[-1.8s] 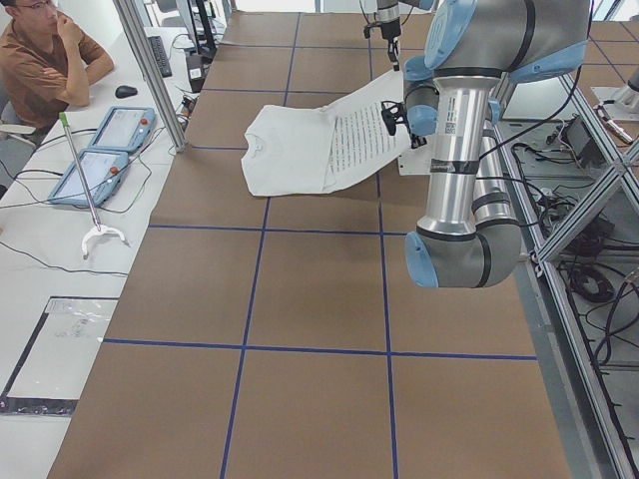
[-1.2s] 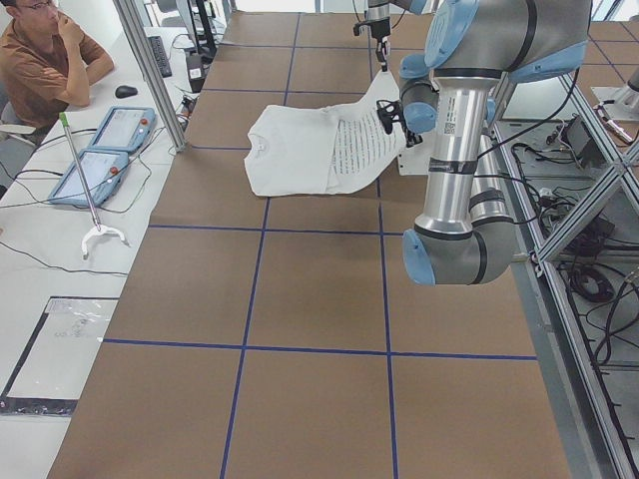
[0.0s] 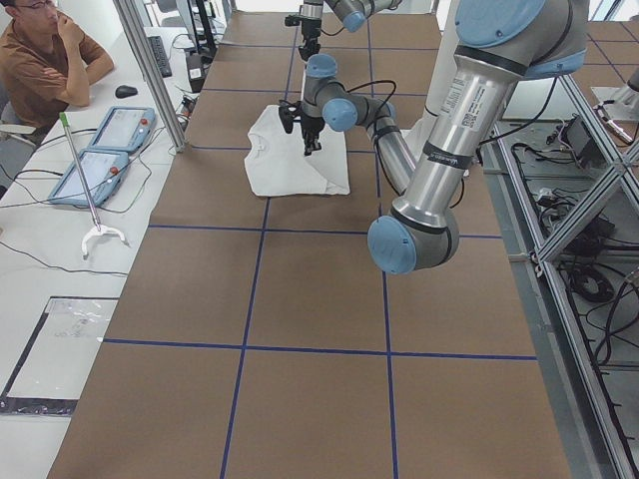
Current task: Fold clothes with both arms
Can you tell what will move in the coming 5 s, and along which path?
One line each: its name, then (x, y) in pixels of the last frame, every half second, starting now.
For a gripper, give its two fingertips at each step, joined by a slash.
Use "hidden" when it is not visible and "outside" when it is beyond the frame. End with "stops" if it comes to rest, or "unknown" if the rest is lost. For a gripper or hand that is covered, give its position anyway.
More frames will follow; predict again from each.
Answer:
white T-shirt: (302, 145) (295, 147) (292, 147) stops
robot's left gripper: (310, 154)/(309, 153) (279, 170)/(279, 169) (270, 179)/(270, 178) (262, 181)/(262, 180) (261, 180)/(261, 179) (260, 181)/(260, 180) (260, 187)/(256, 175) (260, 186)/(256, 169) (263, 177)/(257, 157) stops
robot's right gripper: (310, 71)/(310, 71) (287, 78)/(288, 78) (273, 86)/(274, 86) (268, 91)/(268, 90) (267, 93)/(267, 93) (268, 94)/(268, 94) (266, 96)/(272, 93) (278, 91)/(287, 85) (308, 98)/(316, 90) (319, 107)/(325, 98) (324, 111)/(328, 105)

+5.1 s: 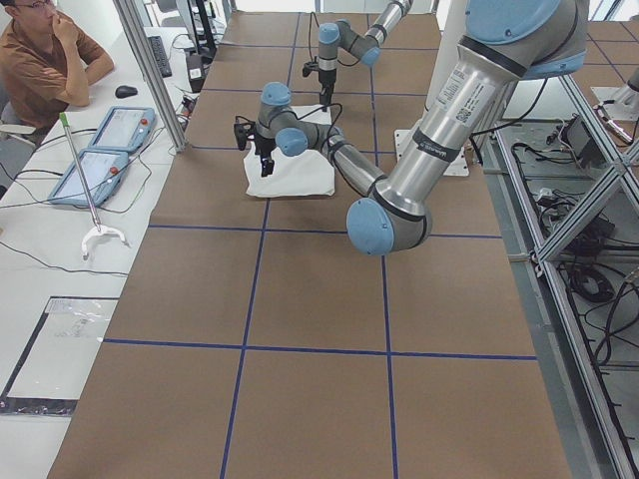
white T-shirt: (290, 150) (298, 141) (307, 133) (318, 126) (332, 121) (345, 116) (352, 114) stops
robot's left gripper: (264, 176)/(259, 156) (264, 175)/(259, 155) (265, 173)/(259, 153) (264, 171)/(259, 151) (264, 171)/(259, 151) (266, 170)/(261, 150) (287, 166)/(282, 146) (333, 155)/(325, 136) (361, 156)/(352, 139) stops
robot's right gripper: (325, 111)/(329, 105) (325, 107)/(326, 106) (331, 94)/(331, 94) (360, 82)/(360, 81) (400, 80)/(400, 80) (415, 87)/(414, 81) (379, 87)/(382, 79) (333, 72)/(340, 68) (321, 68)/(329, 65) stops

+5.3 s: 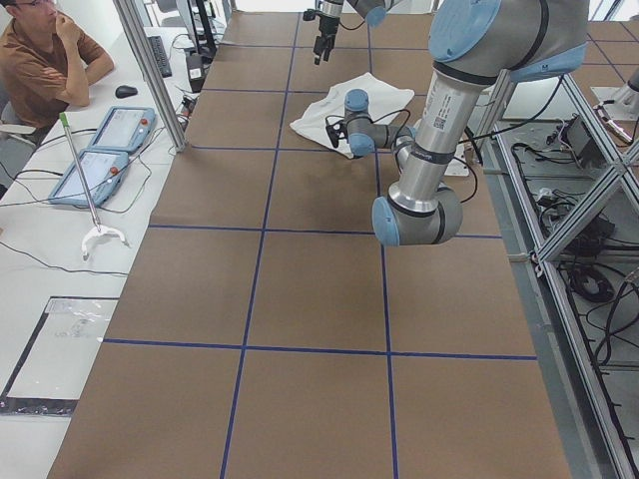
white T-shirt: (352, 114) (352, 114) (349, 116) (342, 121) (326, 132) (310, 142) (299, 148) (293, 149) stops
robot's left gripper: (356, 157)/(350, 144) (355, 154)/(351, 145) (349, 149)/(349, 148) (323, 152)/(323, 151) (291, 165)/(291, 165) (266, 174)/(266, 174) (240, 168)/(240, 167) (228, 162)/(228, 162) (217, 169)/(218, 153) (220, 176)/(223, 155) (243, 178)/(247, 156)
robot's right gripper: (318, 65)/(326, 62) (317, 64)/(325, 61) (315, 62)/(323, 59) (312, 62)/(321, 59) (307, 65)/(316, 62) (307, 66)/(316, 63) (308, 67)/(316, 64) (308, 68)/(316, 65) (305, 73)/(313, 70) (303, 83)/(310, 76) (293, 99)/(299, 88)

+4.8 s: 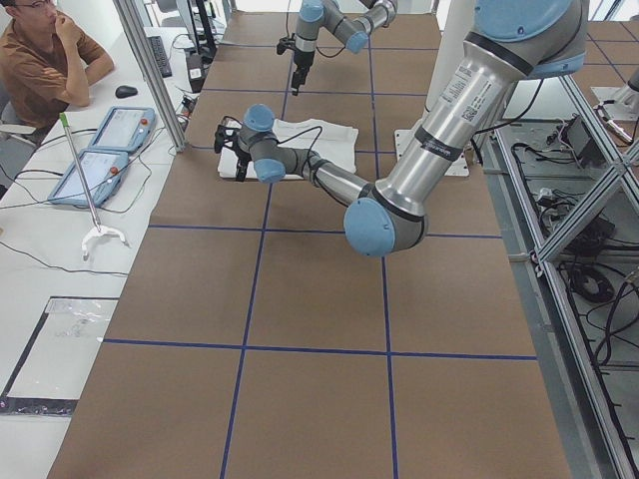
robot's left gripper: (237, 178)/(241, 156) (249, 177)/(254, 154) (252, 179)/(256, 156) (253, 180)/(257, 157) (253, 182)/(257, 159) stops
robot's right gripper: (297, 94)/(303, 84) (284, 109)/(290, 96) (281, 121)/(286, 107) (278, 128)/(283, 112) (272, 130)/(276, 113) (270, 131)/(273, 114) (269, 134)/(272, 117) (270, 134)/(272, 117) (267, 127)/(269, 110) (270, 119)/(270, 102) (274, 115)/(274, 99)

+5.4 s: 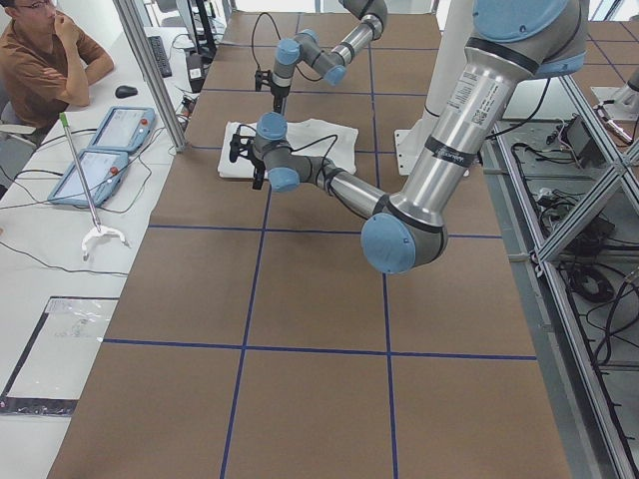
robot's right gripper: (275, 119)/(276, 103) (285, 130)/(285, 114) (289, 131)/(289, 115) (292, 130)/(292, 113) (299, 120)/(299, 104) (304, 117)/(303, 101) (305, 118)/(304, 102) (306, 128)/(305, 111) (309, 132)/(308, 115) (311, 130)/(309, 114) (313, 122)/(311, 105)

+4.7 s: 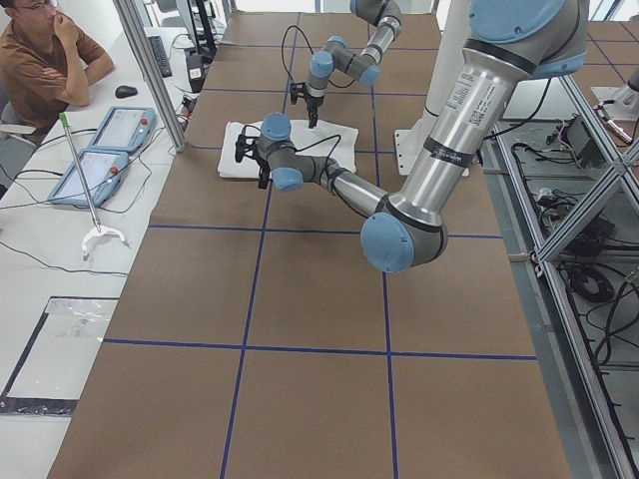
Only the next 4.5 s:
robot's left gripper: (262, 185)/(266, 162) (263, 184)/(267, 162) (263, 183)/(267, 161) (267, 181)/(269, 158) (309, 177)/(305, 155) (351, 173)/(342, 154) (358, 172)/(349, 155) (356, 176)/(348, 159) stops
robot's right gripper: (311, 127)/(309, 111) (314, 117)/(312, 101) (319, 110)/(316, 94) (322, 107)/(319, 92) (329, 99)/(329, 86) (333, 94)/(333, 83) stops

